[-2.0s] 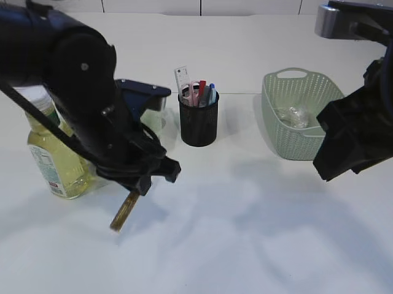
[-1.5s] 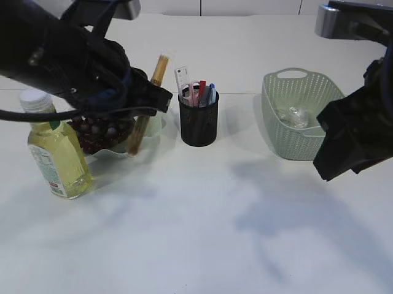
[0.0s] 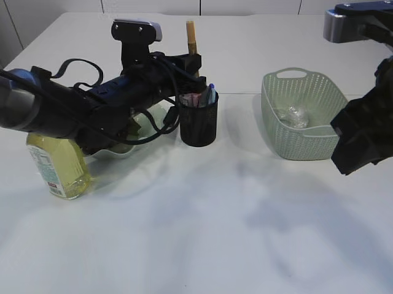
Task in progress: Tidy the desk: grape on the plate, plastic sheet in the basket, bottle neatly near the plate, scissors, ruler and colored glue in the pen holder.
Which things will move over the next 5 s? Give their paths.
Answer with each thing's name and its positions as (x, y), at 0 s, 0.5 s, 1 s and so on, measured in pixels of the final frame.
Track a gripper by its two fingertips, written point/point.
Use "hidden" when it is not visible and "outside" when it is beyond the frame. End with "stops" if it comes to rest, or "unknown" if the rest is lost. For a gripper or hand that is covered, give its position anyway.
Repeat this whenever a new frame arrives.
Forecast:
gold glitter glue tube: (194, 59) (180, 66) (183, 68) (186, 68) (187, 70) (189, 72) (192, 73) (194, 91) (195, 110) stops
robot's left gripper: (198, 61)/(201, 61) (184, 61)/(187, 61) (187, 70)/(190, 70) (191, 67)/(194, 67) (192, 68)/(195, 69) (198, 70)/(202, 70) (198, 71)/(202, 72) (195, 76)/(203, 77) (193, 75)/(206, 77) (182, 50)/(196, 53) (117, 10)/(136, 14)
robot's right gripper: (341, 165)/(367, 155) (341, 165)/(368, 155) (341, 165)/(367, 155) (341, 165)/(367, 155) (341, 165)/(367, 155) (341, 165)/(367, 155) (341, 165)/(367, 155) (341, 165)/(367, 155) (341, 165)/(367, 155) (341, 165)/(367, 155) (340, 163)/(375, 154)

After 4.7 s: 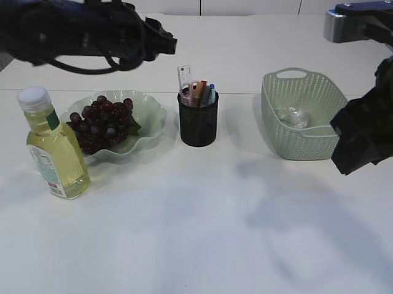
robot's left gripper: (160, 39)/(175, 43) (67, 4)/(101, 8) outside outside stops
robot's right gripper: (341, 165)/(368, 155) (340, 162)/(383, 151) (341, 160)/(386, 150) (375, 135)/outside outside outside stops

